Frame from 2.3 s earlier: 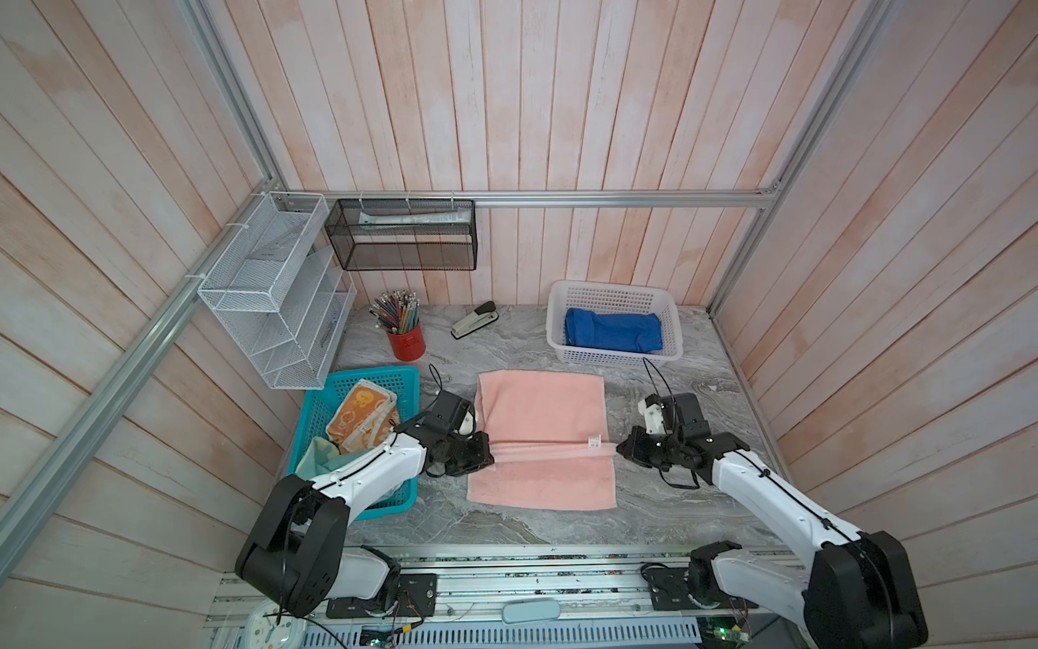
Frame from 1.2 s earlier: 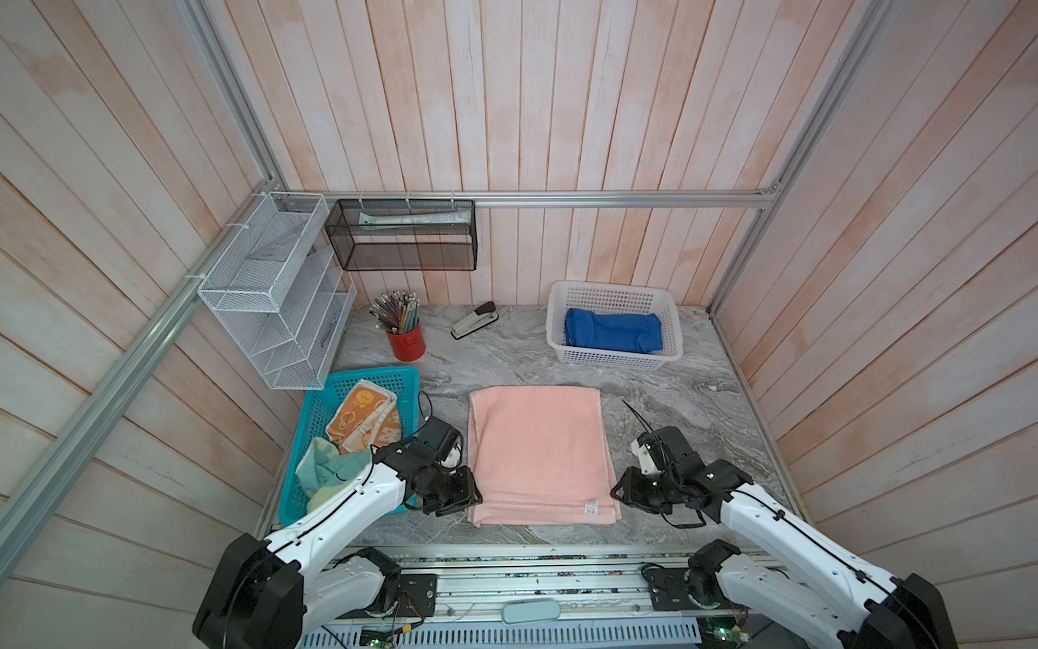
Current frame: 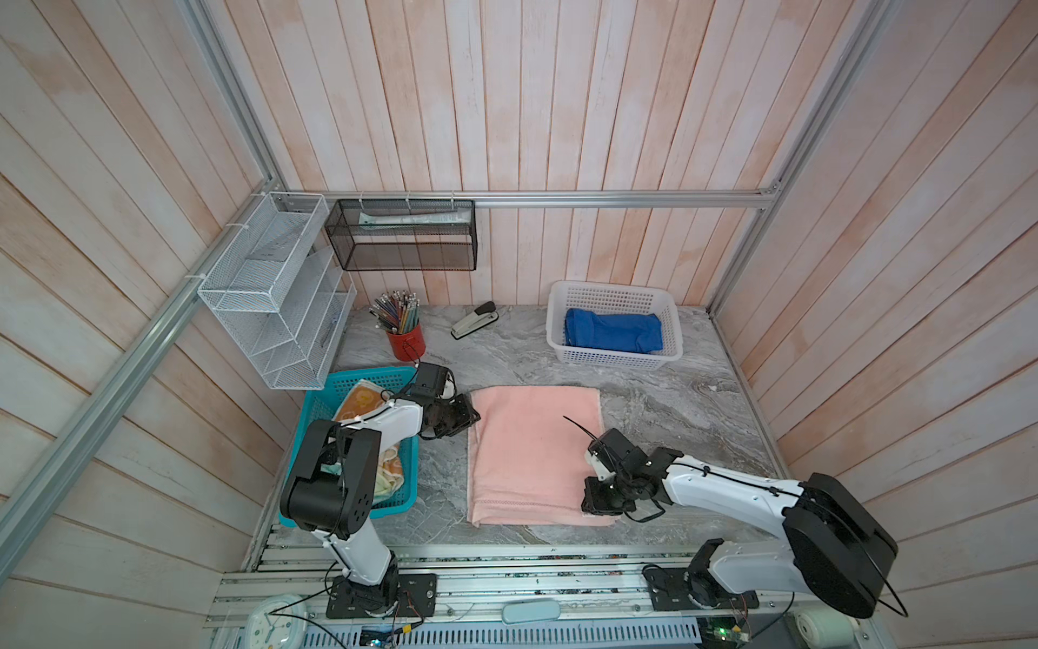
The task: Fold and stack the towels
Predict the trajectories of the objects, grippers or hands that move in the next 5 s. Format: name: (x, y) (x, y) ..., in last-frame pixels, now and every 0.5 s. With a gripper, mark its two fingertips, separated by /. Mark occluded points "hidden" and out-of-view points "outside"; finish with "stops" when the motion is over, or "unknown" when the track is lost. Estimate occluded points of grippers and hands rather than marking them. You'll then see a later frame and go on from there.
left gripper: (480, 414)/(478, 419) (482, 410)/(480, 415) (467, 394)/(465, 399) (468, 409)/(467, 415) (486, 474)/(483, 481) (497, 502)/(493, 510) (504, 508)/(498, 516) (502, 499)/(496, 506) (493, 462)/(490, 468) (483, 396)/(481, 402) (482, 381)/(480, 387)
right gripper: (582, 505)/(586, 511) (579, 505)/(584, 511) (579, 505)/(584, 511) (584, 503)/(589, 510) (587, 503)/(591, 509) (588, 503)/(593, 509) (589, 503)/(594, 509) (583, 502)/(589, 509) (584, 473)/(589, 480) (594, 412)/(598, 419) (600, 399)/(603, 405)

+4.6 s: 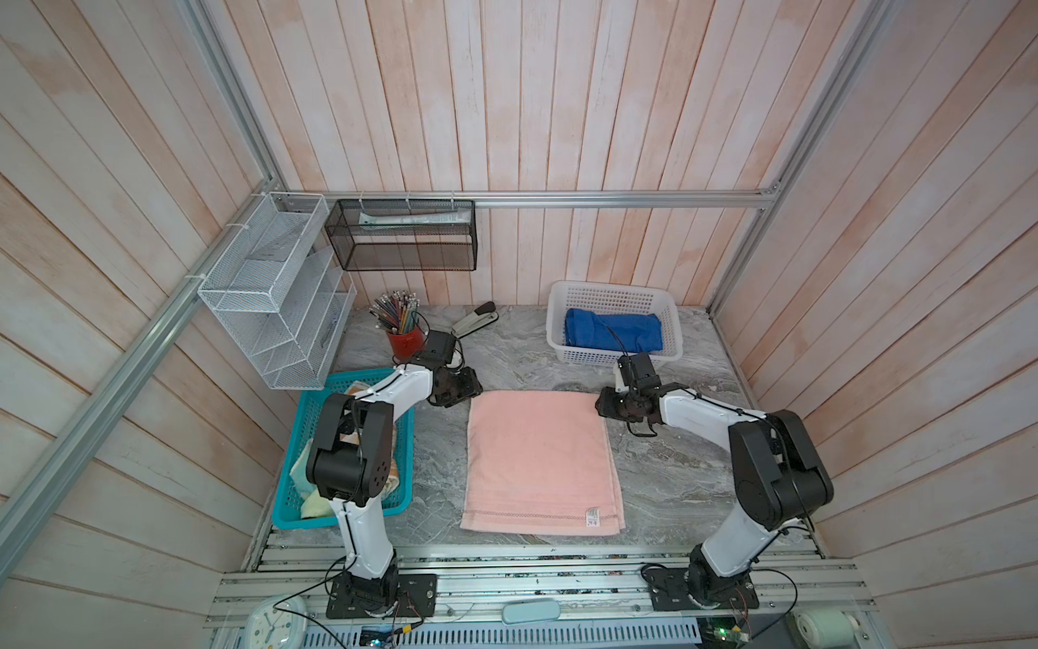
pink towel: (542, 464) (544, 454) (545, 444) (547, 445) (547, 458) (549, 463) (550, 467) (550, 469) (550, 470) (546, 460) (537, 432)
left gripper: (482, 386)/(480, 393) (482, 380)/(480, 386) (482, 374)/(480, 379) (480, 386)/(479, 391) (477, 422)/(476, 427) (475, 443)/(473, 448) (474, 451)/(472, 456) (523, 456)/(521, 462) (572, 461)/(569, 468) (593, 460)/(590, 468) (571, 449)/(568, 458)
right gripper: (595, 404)/(599, 410) (601, 397)/(604, 404) (608, 390)/(610, 397) (612, 395)/(614, 400) (615, 422)/(617, 426) (622, 445)/(624, 450) (631, 451)/(633, 456) (625, 459)/(628, 465) (620, 467)/(623, 473) (606, 455)/(609, 461) (579, 410)/(582, 417)

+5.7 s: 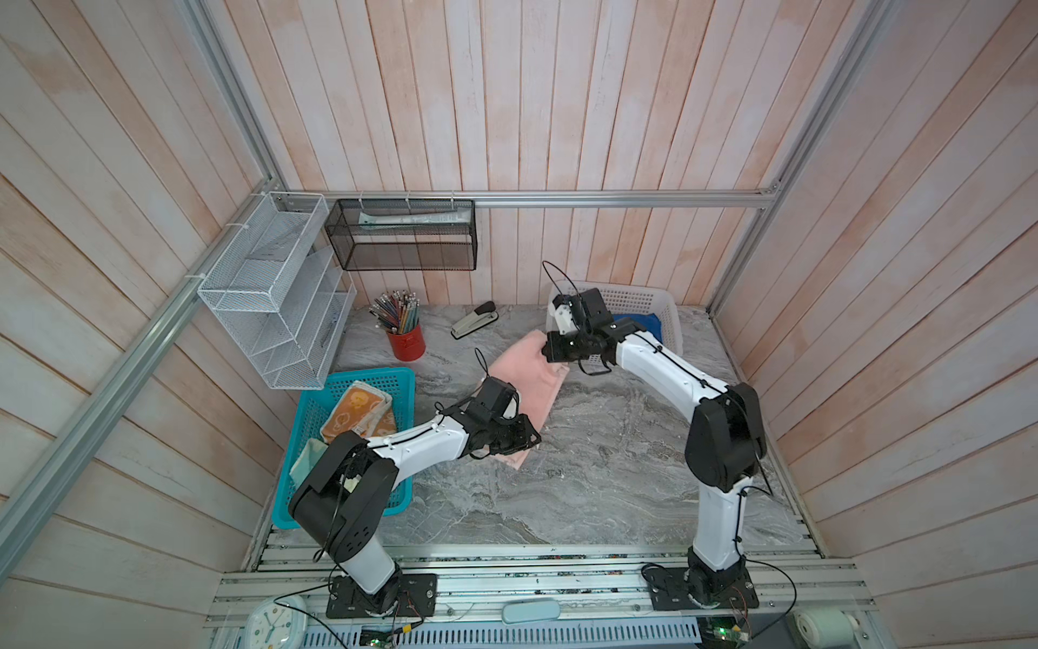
pink towel: (524, 394) (538, 348) (542, 352) (553, 356) (573, 339) (587, 336) (598, 342) (609, 348) stops
white plastic basket: (613, 325) (614, 325) (614, 337) (614, 346) stops
left gripper: (540, 435)/(537, 443) (537, 438)/(533, 445) (533, 440)/(531, 446) (531, 430)/(529, 437) (531, 415)/(528, 422) (530, 411)/(527, 417) (528, 414)/(526, 420) (527, 416)/(526, 423) (527, 416)/(525, 422) (524, 407)/(522, 413) (503, 394)/(501, 401)
right gripper: (542, 349)/(545, 355) (567, 334)/(570, 339) (578, 347)/(582, 352) (593, 345)/(596, 350) (617, 319)/(620, 325) (630, 313)/(633, 320) (637, 320)/(640, 328) (644, 328)/(647, 336) (653, 329)/(656, 337) (630, 326)/(634, 333) (575, 356)/(580, 362)

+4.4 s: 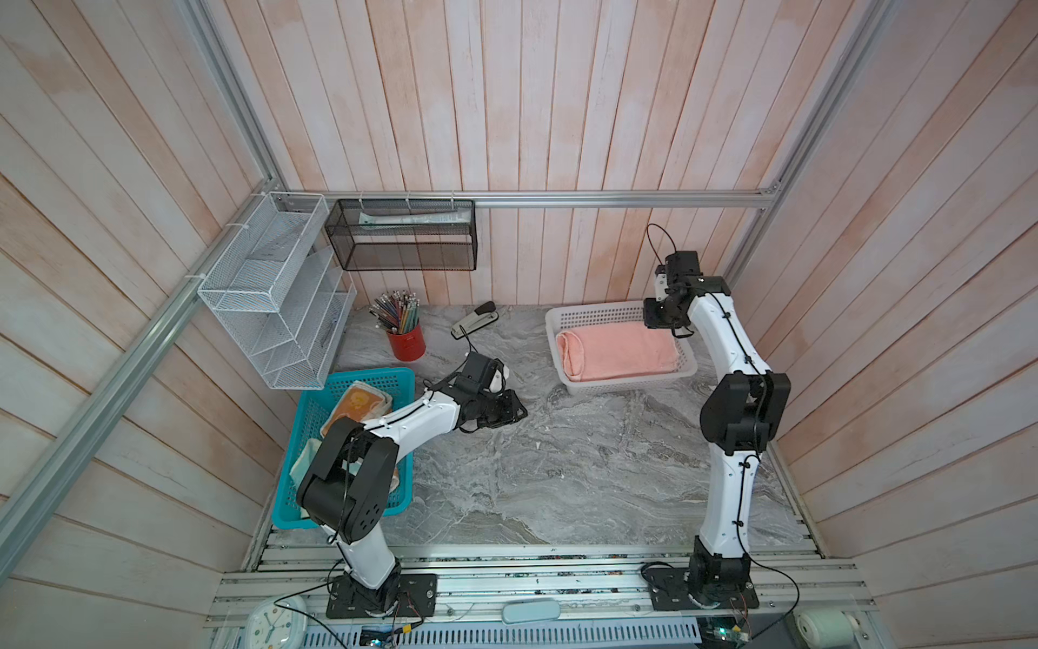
pink towel: (616, 350) (615, 352) (612, 350) (610, 349) (608, 347) (607, 339) (608, 320) stops
orange bunny-print towel: (358, 420) (358, 420) (361, 423) (364, 426) (367, 428) (371, 428) (373, 428) (377, 429) (403, 418) (489, 407) (545, 421)
white plastic basket: (620, 346) (618, 347) (615, 346) (612, 345) (610, 344) (608, 336) (609, 319) stops
left gripper: (527, 410)/(525, 417) (511, 393)/(509, 399) (472, 400)/(469, 407) (432, 408)/(429, 414) (402, 417)/(399, 423) (397, 410)/(394, 419) (397, 418)/(394, 425) (404, 418)/(400, 424) (408, 373)/(405, 379) (503, 321)/(500, 328) (526, 335)/(523, 341)
right gripper: (644, 320)/(647, 326) (576, 352)/(581, 359) (573, 371)/(578, 377) (571, 389)/(575, 396) (568, 423)/(573, 430) (573, 383)/(576, 389) (575, 368)/(580, 373) (574, 373)/(578, 378) (582, 370)/(585, 377) (597, 372)/(600, 379) (606, 386)/(608, 392)

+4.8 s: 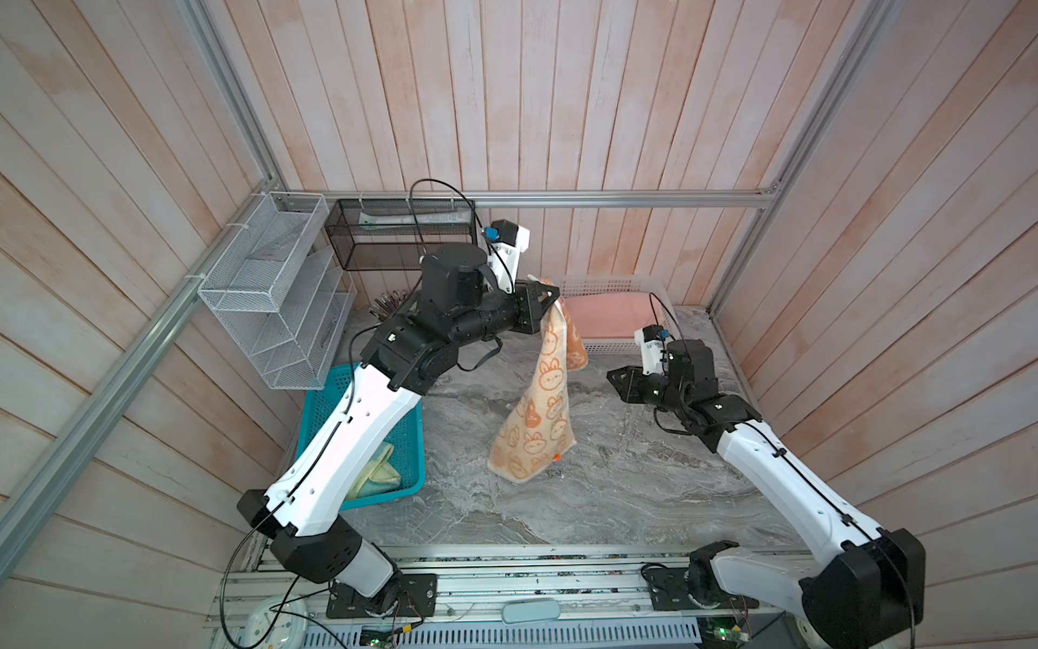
orange bunny-print towel: (540, 401) (551, 451) (548, 451) (547, 451) (553, 454) (560, 458) (560, 451) (569, 412) (600, 364) (590, 387) (554, 414)
left gripper: (560, 290)/(556, 297) (475, 402)/(474, 407) (469, 415)/(467, 422) (467, 414)/(466, 421) (472, 410)/(469, 416) (479, 405)/(475, 411) (491, 390)/(488, 397) (515, 342)/(513, 348) (541, 310)/(539, 317) (526, 310)/(524, 316) (500, 323)/(498, 329)
right gripper: (607, 373)/(608, 380) (605, 404)/(607, 410) (542, 394)/(545, 401) (525, 399)/(530, 407) (535, 409)/(540, 417) (547, 417)/(552, 425) (556, 410)/(560, 417) (603, 368)/(606, 375) (685, 297)/(687, 304) (662, 298)/(663, 305) (601, 326)/(603, 333)

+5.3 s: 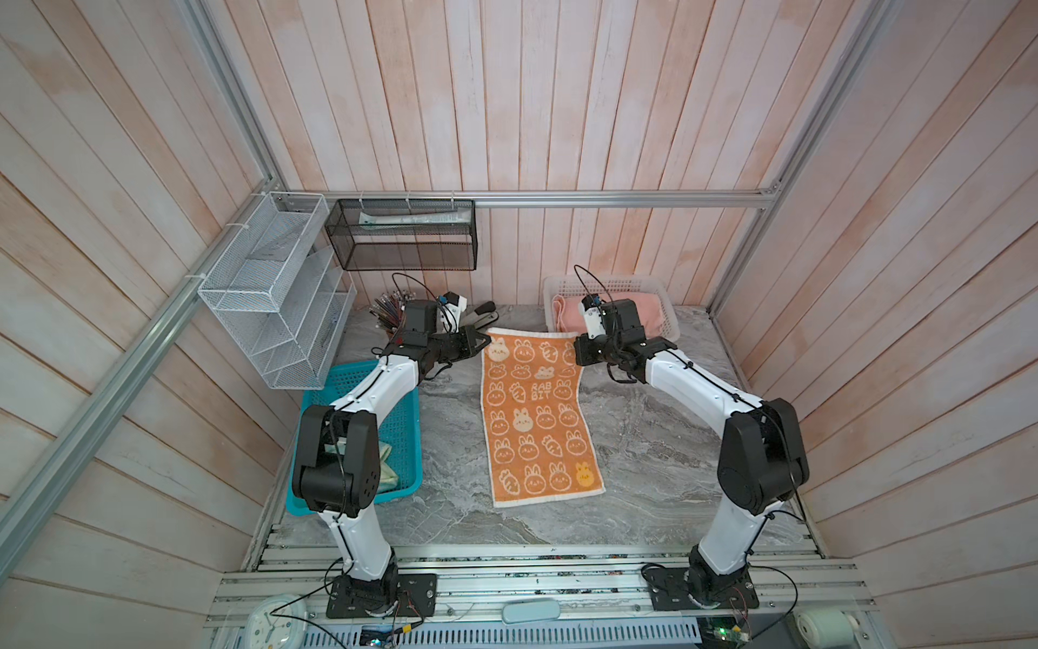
orange bunny-print towel: (539, 420) (542, 441) (543, 449) (543, 449) (534, 443) stops
left gripper: (491, 337)/(488, 342) (495, 394)/(493, 401) (485, 417)/(483, 422) (500, 419)/(498, 425) (503, 396)/(501, 402) (508, 399)/(506, 404) (508, 407)/(504, 412) (502, 409)/(500, 415) (495, 412)/(493, 419) (482, 431)/(481, 438) (482, 436)/(478, 443)
right gripper: (574, 341)/(576, 347) (581, 385)/(584, 389) (592, 425)/(595, 430) (574, 415)/(576, 420) (563, 420)/(566, 425) (576, 414)/(579, 420) (581, 430)/(584, 435) (579, 431)/(582, 436) (575, 433)/(578, 439) (579, 452)/(581, 457) (587, 458)/(590, 464)

